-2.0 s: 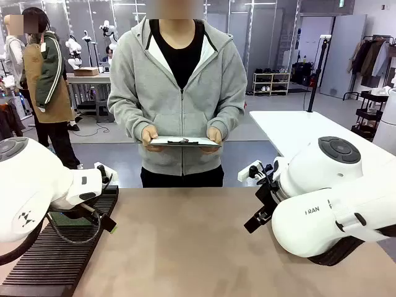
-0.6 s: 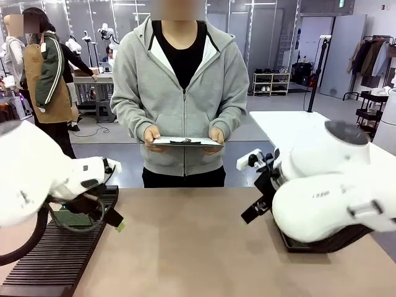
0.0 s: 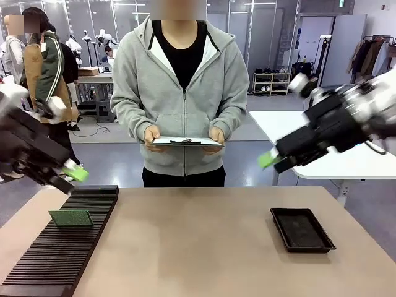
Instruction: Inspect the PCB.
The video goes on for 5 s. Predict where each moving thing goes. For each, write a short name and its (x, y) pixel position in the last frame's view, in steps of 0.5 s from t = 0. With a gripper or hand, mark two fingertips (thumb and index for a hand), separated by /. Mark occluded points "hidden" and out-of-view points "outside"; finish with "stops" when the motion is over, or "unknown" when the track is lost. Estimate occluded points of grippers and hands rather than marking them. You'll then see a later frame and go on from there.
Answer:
robot's left gripper: (83, 177)/(72, 189) outside outside outside outside outside outside outside/(0, 189) outside/(4, 186) (0, 202)/(15, 176) (20, 206)/(33, 183)
robot's right gripper: (278, 169)/(264, 161) (357, 157)/(359, 130) (386, 173)/(395, 142) stops

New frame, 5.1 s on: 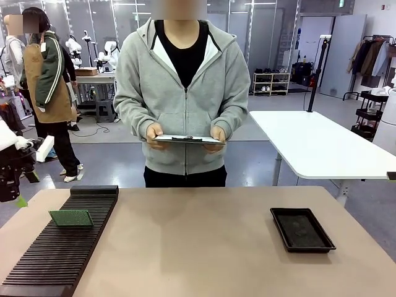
green circuit board: (71, 218) (71, 218) (71, 218) (71, 218) (71, 218) (71, 218) (71, 218) (71, 218) (72, 217) (72, 215) (69, 210)
robot's left gripper: (23, 206)/(35, 183) (23, 207)/(37, 184) (32, 213)/(45, 192) (47, 222)/(59, 202) (49, 224)/(60, 204) (47, 227)/(58, 207) (52, 226)/(60, 209) (54, 226)/(60, 214) (56, 221)/(57, 219) (57, 219)/(57, 218) (51, 215)/(52, 214)

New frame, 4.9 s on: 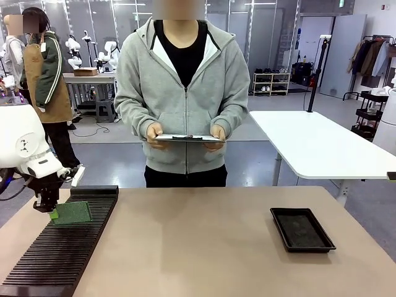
green circuit board: (71, 213) (61, 198) (63, 196) (82, 164) (102, 146) (113, 143) (118, 143) (123, 143) stops
robot's left gripper: (54, 217)/(54, 216) (44, 204)/(45, 203) (46, 204)/(46, 204) (63, 183)/(63, 183) (103, 159)/(103, 159) (110, 165)/(110, 166) (125, 159)/(125, 159) (124, 154)/(124, 154) stops

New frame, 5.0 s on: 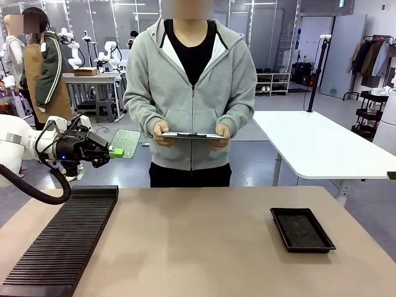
green circuit board: (124, 144) (124, 144) (124, 144) (124, 144) (124, 144) (124, 144) (124, 144) (124, 144) (126, 140) (129, 138) (131, 135)
hand on the left: (166, 131)/(174, 141) (161, 132)/(171, 142) (147, 131)/(152, 143) (133, 130)/(133, 145) (129, 133)/(132, 145) (127, 137)/(136, 145) (127, 137)/(136, 144) (128, 137)/(136, 144) (129, 134)/(137, 141) (132, 132)/(139, 139) (135, 129)/(141, 136)
hand on the right: (220, 135)/(210, 143) (220, 135)/(212, 144) (217, 135)/(209, 144) (213, 135)/(205, 145) (216, 132)/(208, 142) (221, 129)/(212, 137) (221, 126)/(210, 134) (217, 131)/(207, 140) (216, 136)/(207, 145) (217, 137)/(211, 146) (219, 137)/(213, 147)
robot's left gripper: (123, 153)/(123, 154) (123, 153)/(123, 154) (123, 153)/(123, 154) (123, 153)/(123, 154) (123, 153)/(123, 154) (123, 153)/(123, 154) (123, 153)/(123, 154) (123, 153)/(123, 154) (122, 149)/(124, 158) (118, 144)/(121, 162) (116, 143)/(120, 162)

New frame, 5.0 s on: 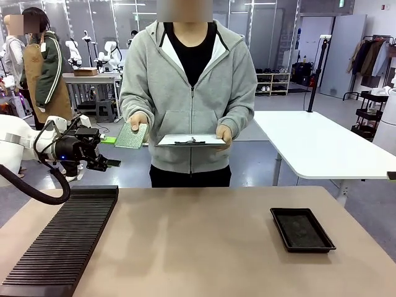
green circuit board: (131, 135) (134, 132) (147, 122) (173, 105) (186, 95) (188, 91) (186, 91) (188, 94) (189, 89) (186, 92) (186, 98)
hand on the left: (135, 129)/(141, 136) (137, 127)/(144, 134) (150, 116)/(149, 127) (163, 104)/(169, 106) (172, 96)/(178, 93) (174, 94)/(176, 89) (173, 94)/(175, 89) (173, 97)/(174, 92) (173, 99)/(179, 99) (171, 92)/(177, 97) (173, 98)/(179, 103)
robot's left gripper: (116, 143)/(120, 162) (116, 143)/(120, 163) (116, 143)/(120, 163) (118, 140)/(120, 159) (99, 127)/(97, 149) (43, 160)/(48, 186) (3, 190)/(19, 217) stops

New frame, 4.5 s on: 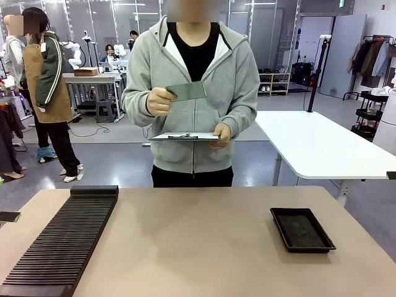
green circuit board: (186, 92) (186, 98) (186, 105) (186, 111) (192, 118) (195, 119) (199, 125) (204, 130) (204, 133) stops
clipboard with paper: (186, 137) (185, 137) (185, 138) (185, 139) (192, 143) (192, 145) (192, 144) (195, 143) (197, 142) (200, 141) (202, 141)
hand on the left: (171, 92)/(177, 97) (173, 98)/(179, 103) (174, 104)/(180, 109) (176, 110)/(182, 114) (190, 114)/(196, 118) (198, 115)/(205, 118) (202, 121)/(207, 125) (206, 125)/(209, 132) stops
hand on the right: (217, 134)/(209, 143) (215, 135)/(208, 144) (214, 136)/(206, 144) (213, 136)/(205, 145) (217, 137)/(209, 147) (217, 138)/(209, 147) (218, 139)/(210, 148) (223, 139)/(215, 147) (226, 139)/(218, 147) (228, 138)/(219, 147) (229, 138)/(221, 146)
robot's right gripper: (386, 175)/(394, 145) (386, 175)/(394, 145) (386, 175)/(394, 145) (386, 175)/(394, 145) (386, 175)/(394, 145) (386, 175)/(394, 145) (386, 175)/(394, 145) (368, 175)/(374, 144) (305, 169)/(304, 135) (270, 162)/(268, 126) (239, 163)/(236, 126)

